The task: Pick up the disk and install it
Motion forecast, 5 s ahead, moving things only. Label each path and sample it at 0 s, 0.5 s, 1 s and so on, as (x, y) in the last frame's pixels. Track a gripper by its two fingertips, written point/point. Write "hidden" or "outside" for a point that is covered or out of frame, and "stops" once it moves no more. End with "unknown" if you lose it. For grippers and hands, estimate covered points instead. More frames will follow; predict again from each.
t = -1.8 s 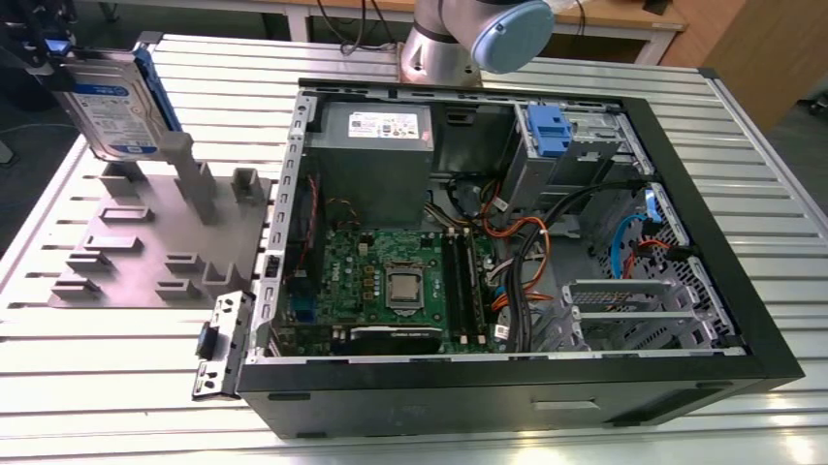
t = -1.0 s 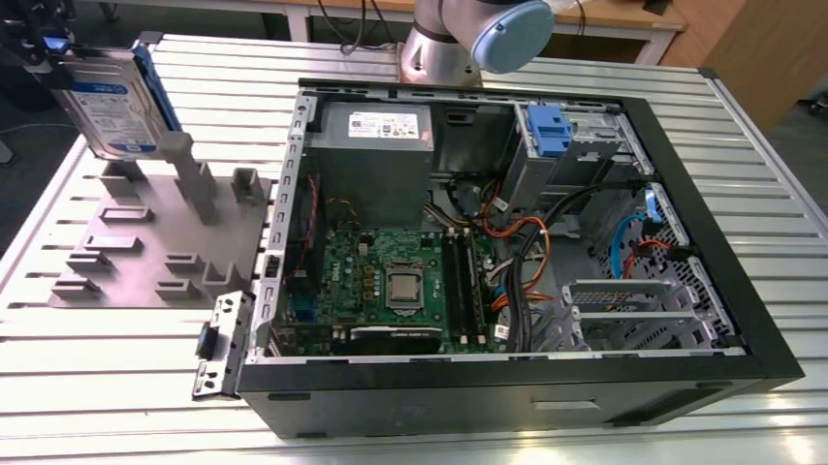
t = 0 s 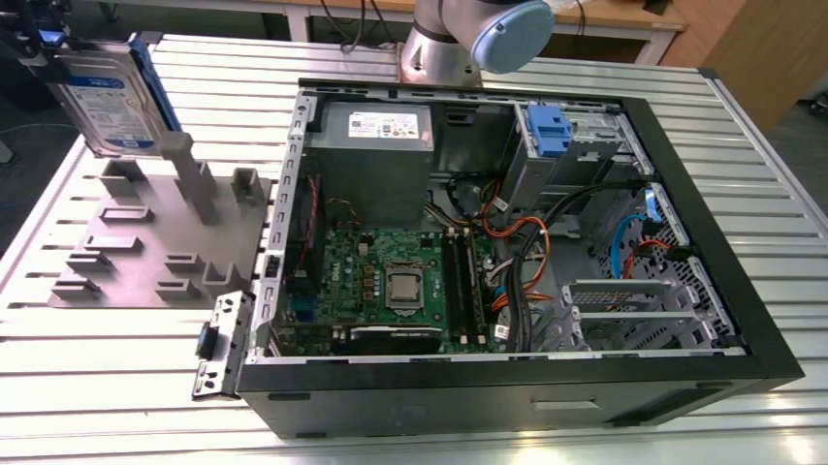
hard disk in blue caddy: (115, 98) (114, 96) (112, 93) (111, 91) (110, 89) (110, 88) stops
gripper: (71, 64)/(59, 79) (69, 60)/(56, 76) (67, 58)/(54, 73) (65, 55)/(53, 71) (64, 54)/(52, 69) (64, 53)/(51, 68) (63, 52)/(51, 67) stops

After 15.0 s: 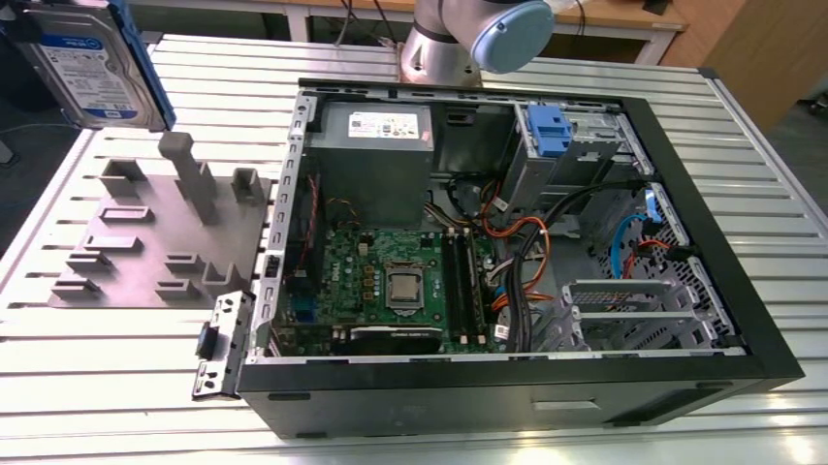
hard disk in blue caddy: (96, 63) (94, 60) (91, 55) (87, 50) (85, 46) (84, 44) (84, 44) (84, 44) (83, 41) (81, 37) (79, 31)
gripper: (46, 24)/(32, 39) (44, 20)/(30, 35) (40, 14)/(25, 29) (36, 8)/(22, 23) (34, 3)/(19, 18) (32, 1)/(17, 16) (32, 0)/(17, 15) (32, 0)/(17, 15) outside/(15, 14) outside/(12, 7) outside/(7, 0)

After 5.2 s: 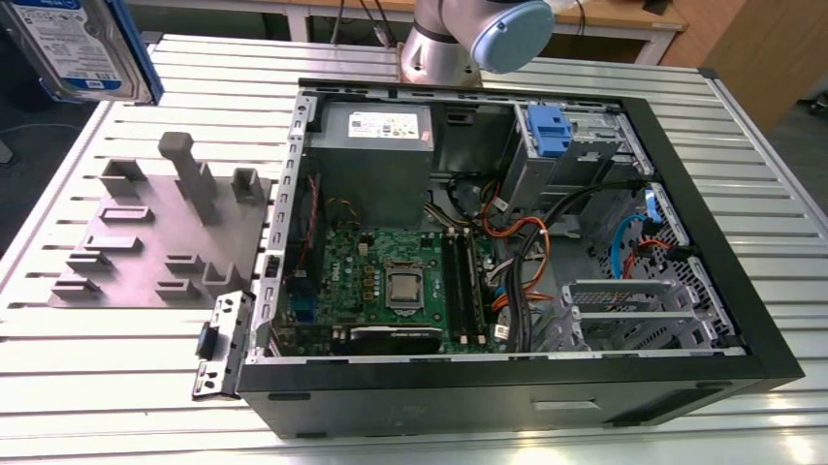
hard disk in blue caddy: (78, 30) (75, 24) (73, 19) (71, 15) (69, 13) (69, 14) (66, 16) (63, 18) stops

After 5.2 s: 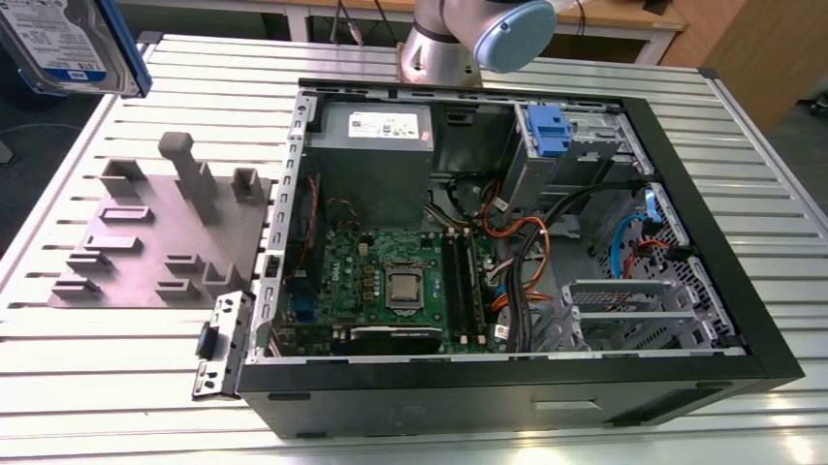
hard disk in blue caddy: (61, 21) (58, 16) (54, 12) (51, 7) (48, 3) (47, 3) stops

